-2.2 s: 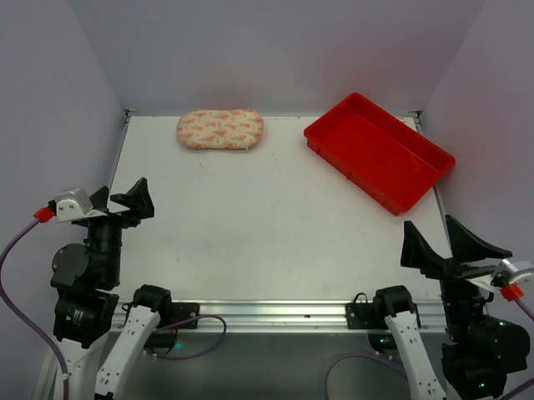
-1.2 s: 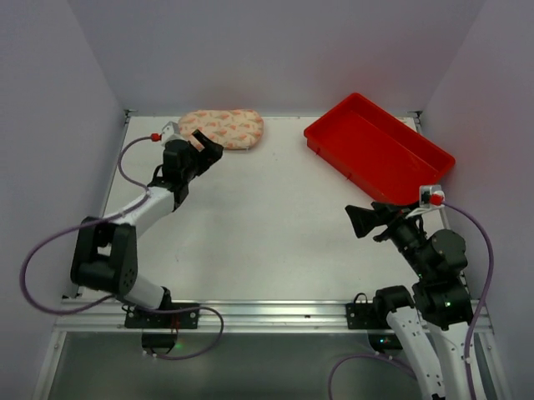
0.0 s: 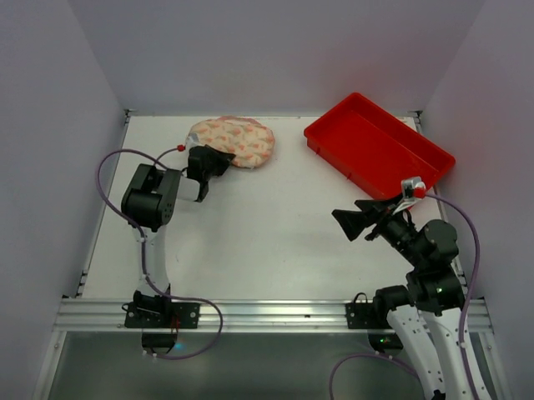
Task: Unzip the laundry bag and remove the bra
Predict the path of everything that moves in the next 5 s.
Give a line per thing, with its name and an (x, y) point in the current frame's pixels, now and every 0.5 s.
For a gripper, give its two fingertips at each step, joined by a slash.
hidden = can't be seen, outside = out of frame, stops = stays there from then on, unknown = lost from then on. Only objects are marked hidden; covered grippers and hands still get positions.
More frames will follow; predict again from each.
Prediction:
floral mesh laundry bag: (233, 141) (245, 174) (245, 198) (242, 196) (242, 195) (242, 194) (243, 194) (253, 192) (264, 190) (253, 187) (253, 186)
robot's left gripper: (235, 155)/(235, 155) (250, 217)/(250, 217) (241, 213)/(241, 213) (241, 210)/(241, 210) (243, 207)/(243, 207) (244, 207)/(244, 207) (244, 207)/(244, 207) (246, 204)/(246, 204) (251, 197)/(253, 196) (224, 211)/(243, 201) (239, 217)/(239, 217)
robot's right gripper: (334, 210)/(354, 201) (296, 223)/(316, 219) (255, 242)/(279, 236) (247, 236)/(264, 234) (250, 233)/(262, 232) (252, 225)/(262, 225) (258, 221)/(262, 221) (268, 221)/(268, 221) (280, 227)/(280, 227) (244, 226)/(244, 226) (254, 233)/(254, 233)

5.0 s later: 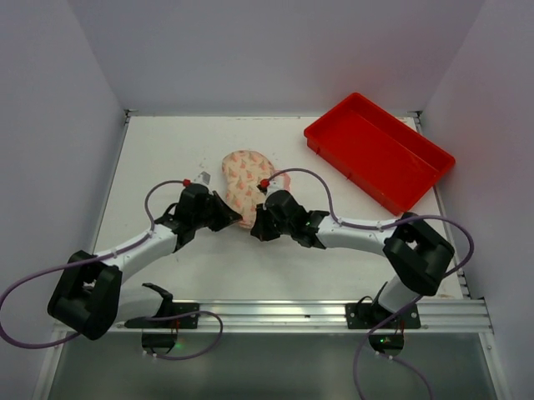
floral mesh laundry bag: (251, 186) (268, 193) (274, 203) (274, 205) (275, 208) (263, 207) (257, 207) (256, 199) (263, 187) stops
robot's left gripper: (240, 217)/(240, 217) (231, 198)/(237, 197) (212, 217)/(232, 206) (235, 216)/(235, 216) (232, 197)/(232, 197) (215, 199)/(235, 190) (233, 217)/(245, 207) (243, 202)/(243, 202) (235, 193)/(252, 188) (223, 216)/(239, 206) (236, 212)/(236, 212)
robot's right gripper: (252, 232)/(252, 232) (271, 226)/(271, 226) (236, 221)/(236, 221) (238, 227)/(238, 227) (271, 226)/(271, 226) (247, 220)/(247, 220) (239, 220)/(239, 220) (259, 230)/(259, 230) (259, 231)/(259, 231) (236, 223)/(236, 223) (251, 231)/(251, 231)

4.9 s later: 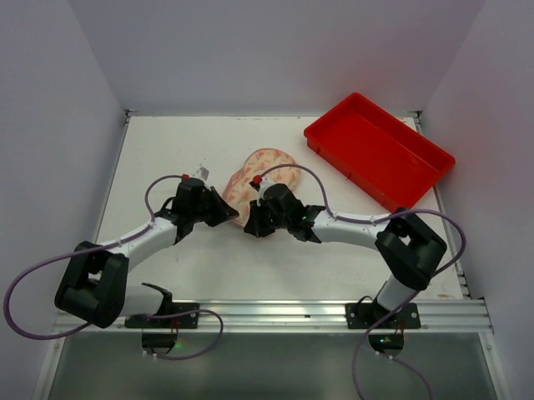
floral mesh laundry bag: (262, 185) (259, 191) (243, 211) (243, 212) (243, 212) (243, 211) (248, 209) (268, 211) stops
robot's left gripper: (237, 213)/(237, 213) (237, 216)/(237, 216) (220, 246)/(238, 236) (206, 221)/(225, 212) (222, 213)/(230, 210) (227, 208)/(227, 208) (274, 176)/(277, 176) (286, 190)/(291, 189) (221, 160)/(244, 152) (156, 201)/(183, 190) (156, 204)/(183, 194)
robot's right gripper: (245, 229)/(245, 229) (284, 225)/(284, 225) (280, 230)/(297, 225) (281, 210)/(304, 202) (296, 213)/(321, 208) (297, 215)/(321, 210) (304, 211)/(329, 206) (305, 211)/(330, 207) (284, 208)/(308, 201) (228, 190)/(249, 180) (230, 200)/(237, 195)

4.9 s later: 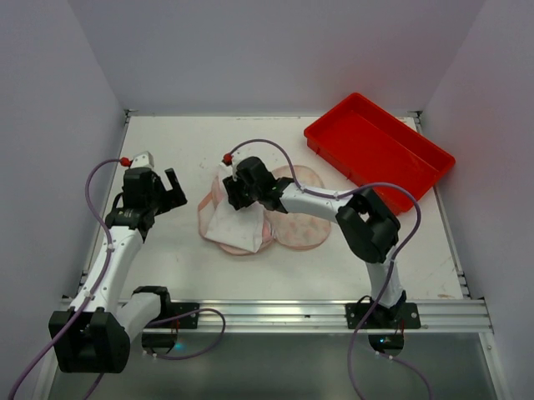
white bra: (237, 213) (239, 209) (246, 165) (352, 109) (376, 140) (369, 146) stops
pink bra: (242, 209) (242, 209) (242, 209) (242, 209) (242, 209) (242, 209) (242, 209) (242, 209) (242, 209) (243, 209) (243, 194)
robot's right gripper: (229, 200)/(238, 194) (236, 191)/(236, 191) (254, 144)/(254, 144) (361, 92)/(361, 92) (391, 125)/(391, 126) (369, 118)/(380, 135) (302, 141)/(328, 141) (238, 210)/(252, 189) (234, 215)/(241, 202) (238, 210)/(238, 210) (238, 185)/(238, 185)

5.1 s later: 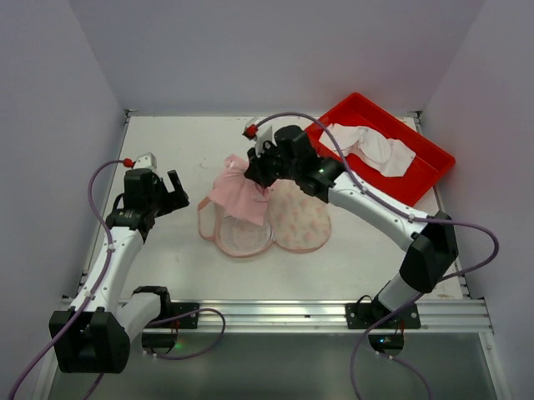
pink bra: (243, 189) (361, 120) (386, 139) (377, 154) (370, 154) (370, 154) (371, 154) (374, 154) stops
robot's right gripper: (247, 173)/(247, 173) (368, 107)/(368, 107) (402, 116)/(402, 116) (373, 130)/(379, 135) (336, 140)/(357, 151) (314, 145)/(334, 153) (320, 131)/(338, 144) (337, 130)/(354, 144) (318, 166)/(338, 171) (320, 203)/(335, 208) (319, 204)/(319, 204)

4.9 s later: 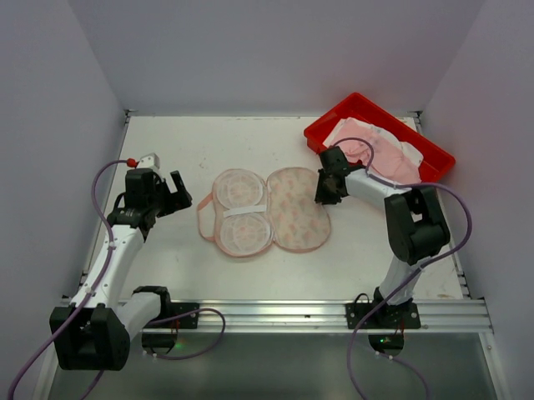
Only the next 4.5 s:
floral mesh laundry bag: (269, 212) (267, 212) (265, 212) (259, 212) (286, 201) stops
robot's left gripper: (164, 206)/(190, 197) (164, 206)/(190, 197) (164, 206)/(191, 197) (164, 205)/(190, 196) (164, 205)/(190, 196) (164, 205)/(191, 196) (165, 205)/(192, 196) (146, 172)/(176, 164) (106, 179)/(144, 173) (109, 194)/(146, 187)
robot's right gripper: (318, 202)/(321, 202) (319, 201)/(324, 203) (316, 211)/(325, 213) (313, 212)/(313, 212) (324, 173)/(324, 173) (272, 193)/(272, 193) (250, 214)/(269, 209) (328, 161)/(358, 159) (406, 207)/(438, 209) (409, 219)/(440, 221)

